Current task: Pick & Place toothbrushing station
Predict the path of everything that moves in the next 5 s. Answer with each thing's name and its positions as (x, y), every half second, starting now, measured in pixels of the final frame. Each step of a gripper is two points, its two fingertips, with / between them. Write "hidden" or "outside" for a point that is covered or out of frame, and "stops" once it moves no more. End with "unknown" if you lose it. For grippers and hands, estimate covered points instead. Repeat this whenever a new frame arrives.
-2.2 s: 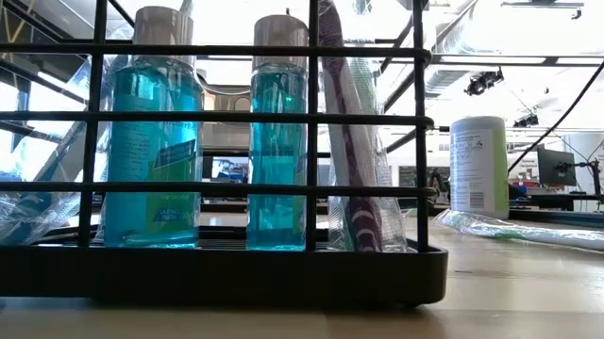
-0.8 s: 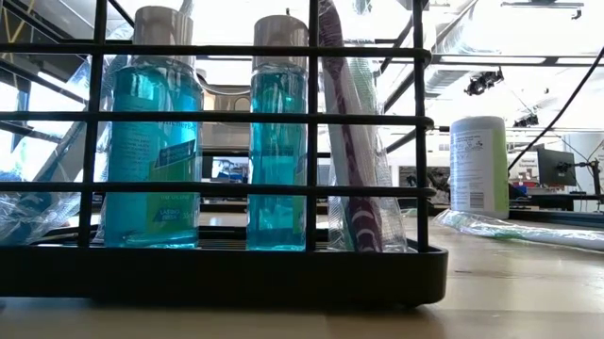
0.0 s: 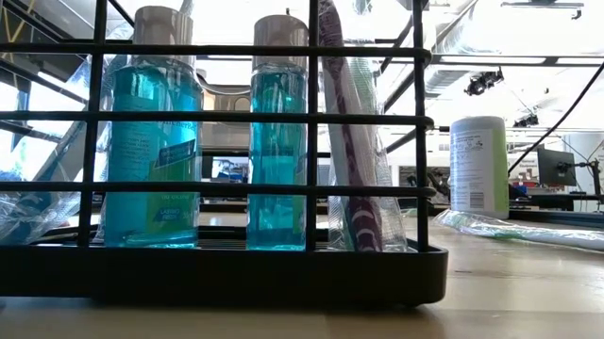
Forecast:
wrapped orange toothbrush: hidden hidden (77, 28) (79, 79) (80, 115) (83, 115) (81, 115) (77, 115) (80, 116) stops

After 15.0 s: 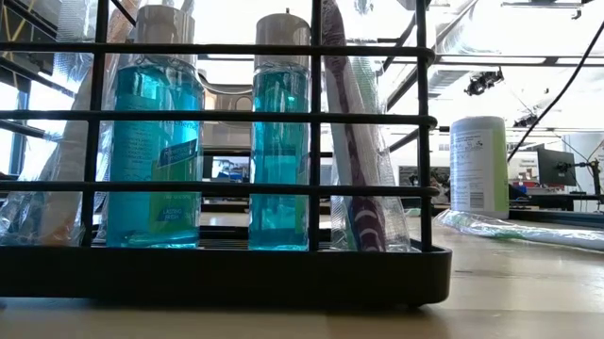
wrapped orange toothbrush: (359, 14) (361, 61) (364, 93) (365, 109) (365, 121) (365, 124) (366, 126) stops
black robot gripper: outside outside outside outside (347, 14)/(353, 21) (353, 7)/(356, 23) outside outside (508, 116)/(550, 117) (487, 179)/(506, 196) (478, 224)/(507, 223)

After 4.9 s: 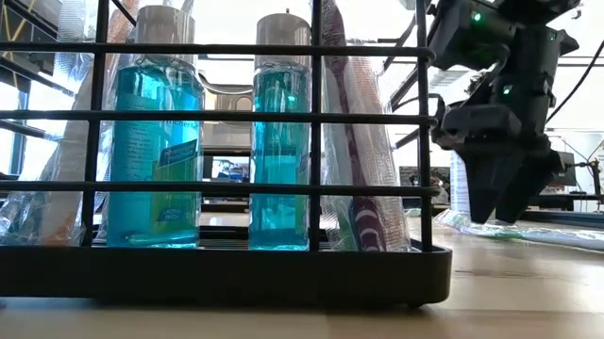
wrapped green toothbrush: (527, 232) (527, 232) (529, 229) (532, 224) (538, 26) hidden hidden hidden hidden hidden (359, 5)
black robot gripper: (478, 223)/(507, 223) (474, 228)/(508, 224) (489, 233)/(503, 229) (498, 231)/(504, 228) (508, 51)/(515, 49) outside outside outside outside outside outside

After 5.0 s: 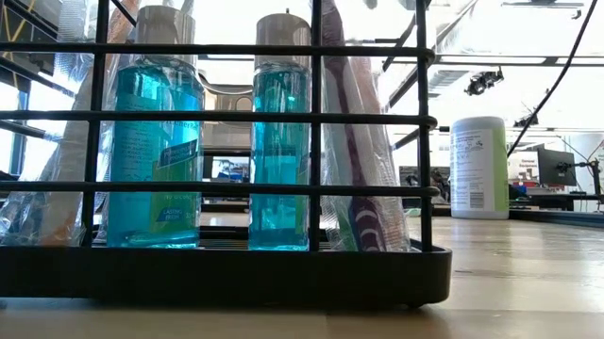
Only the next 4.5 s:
wrapped green toothbrush: (359, 5) (366, 22) (370, 45) (372, 76) (377, 90) (383, 118) stops

